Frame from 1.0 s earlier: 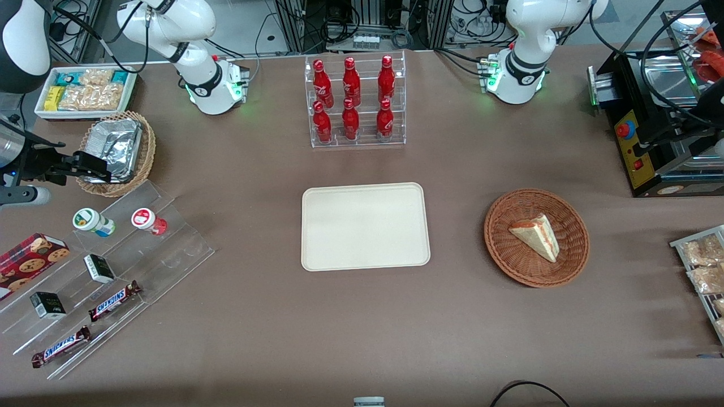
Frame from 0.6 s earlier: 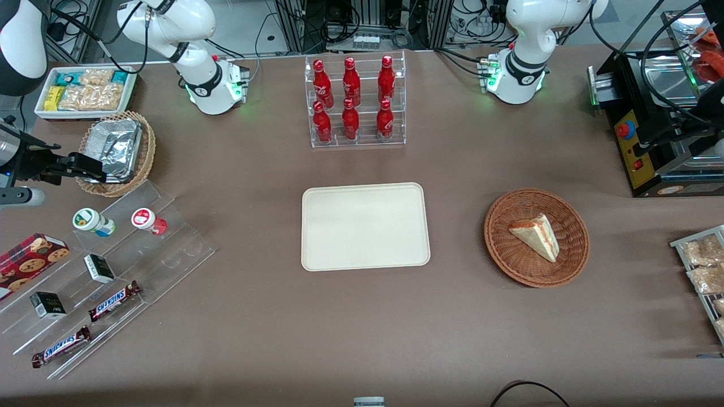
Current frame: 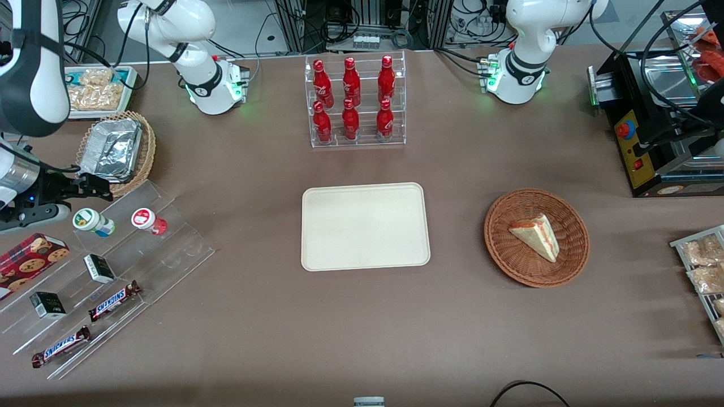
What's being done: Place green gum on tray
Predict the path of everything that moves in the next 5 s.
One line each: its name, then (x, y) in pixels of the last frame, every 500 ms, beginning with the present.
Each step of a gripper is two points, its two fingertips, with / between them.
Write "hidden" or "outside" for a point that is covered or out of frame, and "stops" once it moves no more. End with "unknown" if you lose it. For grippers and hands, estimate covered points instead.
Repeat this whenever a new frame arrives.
green gum bottle: (94, 222) (94, 222) (94, 222) (94, 222) (94, 222) (90, 222) (132, 222) (175, 222) hidden hidden hidden
gripper: (72, 209)/(110, 199) (61, 223)/(94, 200) (69, 230)/(98, 205) (73, 230)/(101, 206) (82, 227)/(100, 212) (74, 230)/(93, 214) (118, 228)/(137, 213) (193, 219)/(213, 208) (272, 212)/(292, 207) (327, 213)/(347, 211) (351, 214)/(370, 214)

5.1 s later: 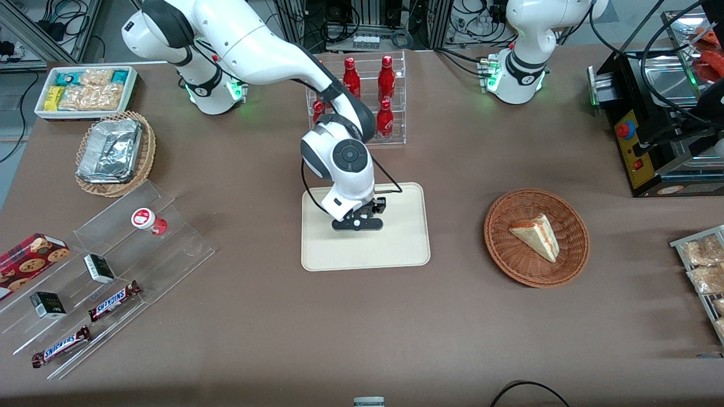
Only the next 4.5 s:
gripper: (353, 216)/(371, 215) (353, 220)/(372, 219) (349, 219)/(378, 218) (349, 219)/(378, 217) (342, 213)/(373, 209) (314, 207)/(348, 201) (256, 216)/(292, 206) (178, 237)/(213, 226) (118, 229)/(155, 223) (79, 208)/(118, 202)

